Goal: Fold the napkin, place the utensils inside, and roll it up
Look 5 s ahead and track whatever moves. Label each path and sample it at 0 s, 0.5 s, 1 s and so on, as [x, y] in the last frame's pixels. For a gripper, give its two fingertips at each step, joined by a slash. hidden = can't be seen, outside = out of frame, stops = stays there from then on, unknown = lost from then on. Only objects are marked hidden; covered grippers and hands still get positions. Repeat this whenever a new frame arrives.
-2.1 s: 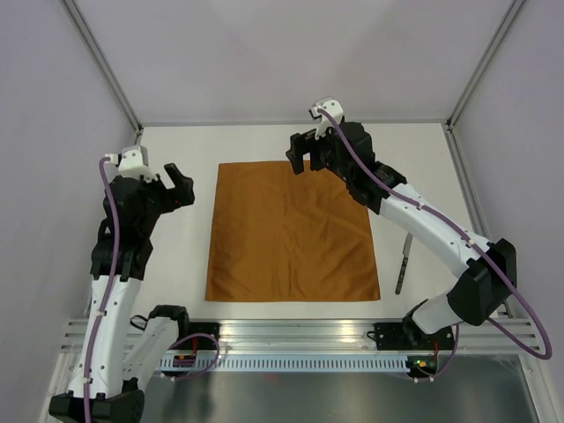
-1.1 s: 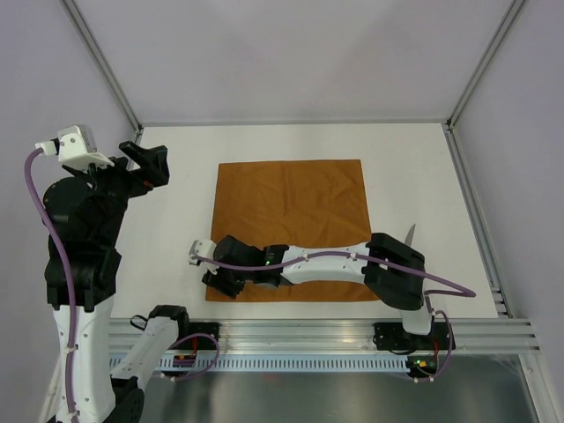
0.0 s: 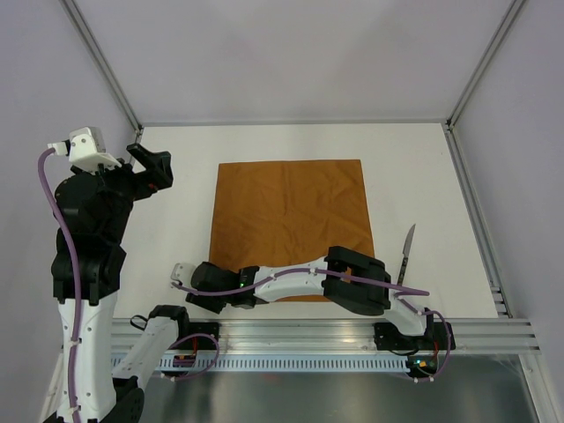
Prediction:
orange-brown cloth napkin: [292, 232] [292, 232] [291, 232] [293, 230] [302, 222] [308, 216] [313, 213] [317, 209] stops
robot's left gripper: [133, 163]/[167, 152] [134, 165]/[167, 154] [133, 165]/[167, 154] [137, 166]/[171, 155] [145, 162]/[177, 151] [152, 161]/[183, 150] [156, 161]/[186, 151] stops
robot's right gripper: [205, 303]/[209, 291] [207, 296]/[208, 293] [201, 290]/[201, 290] [211, 251]/[211, 251] [266, 200]/[266, 200] [312, 178]/[312, 178] [335, 166]/[335, 166] [347, 166]/[347, 166] [353, 166]/[353, 166] [355, 160]/[355, 160] [359, 159]/[359, 159]

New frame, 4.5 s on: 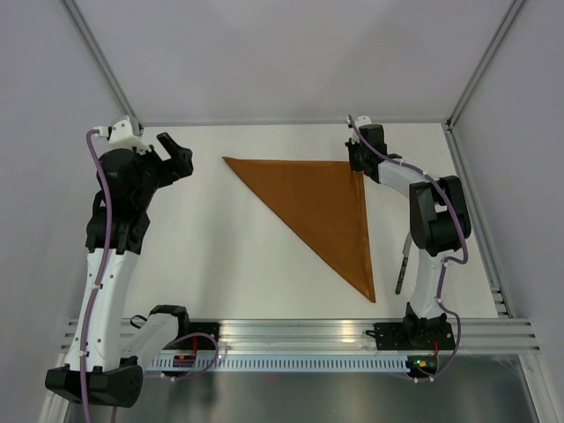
knife with dark handle: [405, 259] [405, 259] [405, 259] [405, 259] [405, 259] [405, 259] [405, 259] [406, 259] [407, 260] [406, 250] [402, 232]
robot's left gripper: [158, 161]/[188, 151] [159, 161]/[189, 151] [161, 161]/[191, 151] [162, 162]/[191, 152] [162, 163]/[192, 153] [173, 174]/[200, 164] [185, 172]/[210, 163] stops
robot's right gripper: [355, 160]/[355, 160] [359, 158]/[359, 158] [361, 158]/[361, 158] [361, 161]/[361, 161] [357, 160]/[369, 158] [389, 173]/[402, 171] [402, 237]/[415, 233] [400, 259]/[411, 253] [402, 262]/[409, 258] [405, 253]/[406, 252] [400, 229]/[402, 228]

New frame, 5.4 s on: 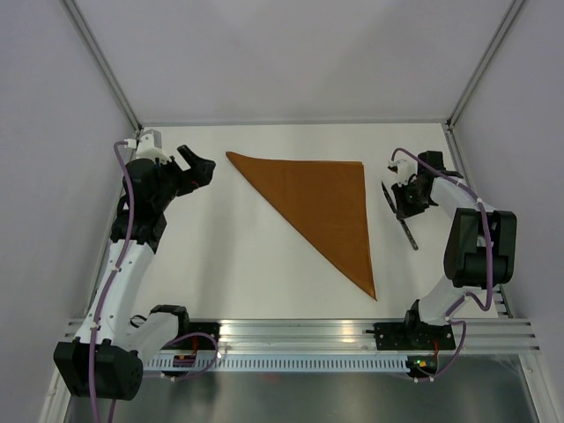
knife with dark handle: [399, 216] [376, 193] [318, 199] [298, 207] [295, 210] [293, 213] stops
robot's right gripper: [399, 217]/[400, 216] [379, 196]/[381, 196] [316, 201]/[318, 200] [296, 207]/[298, 206] [294, 211]/[295, 210] [293, 215]/[294, 214] [291, 216]/[292, 215] stops

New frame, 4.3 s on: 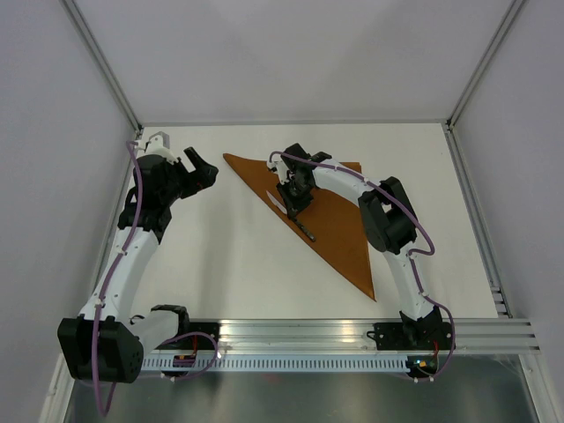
robot's left gripper: [191, 179]/[215, 169] [192, 180]/[216, 170] [195, 175]/[219, 165] [251, 181]/[276, 190] [310, 239]/[326, 264] [348, 276]/[355, 302] [362, 283]/[368, 305] [366, 285]/[371, 304] [368, 290]/[371, 300] [371, 293]/[371, 294] [369, 277]/[369, 277]
robot's right gripper: [290, 217]/[292, 216] [289, 217]/[292, 215] [285, 214]/[294, 209] [330, 159]/[340, 157] [381, 161]/[392, 162] [386, 159]/[396, 161] stops

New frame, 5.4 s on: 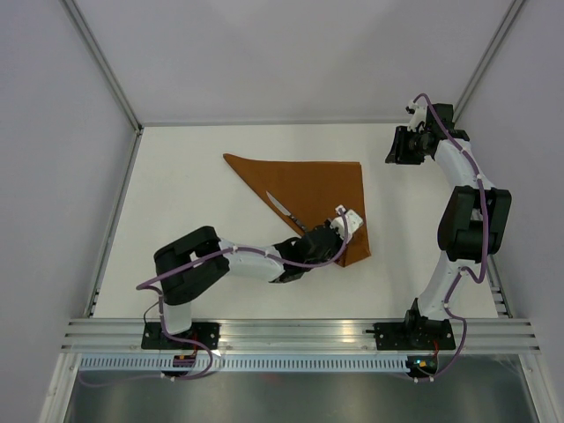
orange-brown cloth napkin: [315, 202] [312, 197] [310, 194] [307, 191] stops
robot's left gripper: [350, 237]/[350, 237] [311, 212]/[311, 212] [285, 197]/[285, 197] [275, 194]/[275, 194] [269, 192]/[269, 192] [266, 192]/[266, 192] [256, 188]/[270, 187] [226, 165]/[238, 158] [230, 169]/[239, 161] [228, 164]/[235, 157] [228, 158]/[232, 154]
robot's right gripper: [387, 160]/[396, 161] [387, 160]/[396, 161] [386, 160]/[395, 161] [383, 162]/[392, 162] [381, 162]/[390, 162] [381, 163]/[390, 162] [381, 163]/[389, 163] [377, 163]/[386, 163] stops

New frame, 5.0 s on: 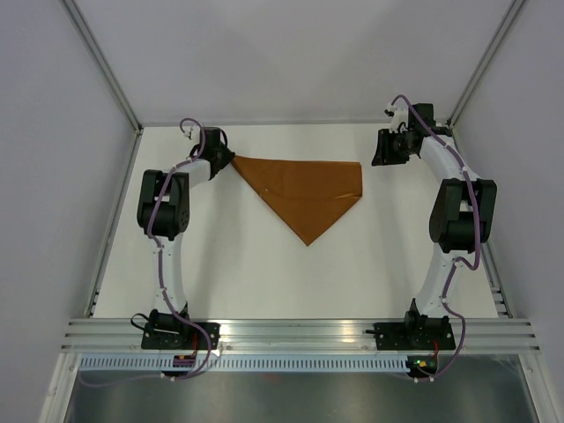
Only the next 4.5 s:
orange-brown cloth napkin: [306, 189] [307, 191] [309, 193] [312, 193] [315, 194] [318, 196] [321, 197] stops
robot's left gripper: [228, 158]/[232, 155] [234, 159]/[234, 159] [247, 144]/[247, 144] [274, 168]/[274, 168] [293, 183]/[293, 183] [302, 198]/[302, 198] [308, 210]/[308, 210] [308, 220]/[308, 220] stops
robot's right gripper: [373, 163]/[382, 163] [373, 163]/[382, 163] [373, 166]/[381, 165] [374, 167]/[382, 166] [374, 169]/[382, 168] [371, 171]/[379, 170] [366, 174]/[374, 173] [362, 176]/[370, 174] [360, 180]/[367, 177] [357, 182]/[365, 180]

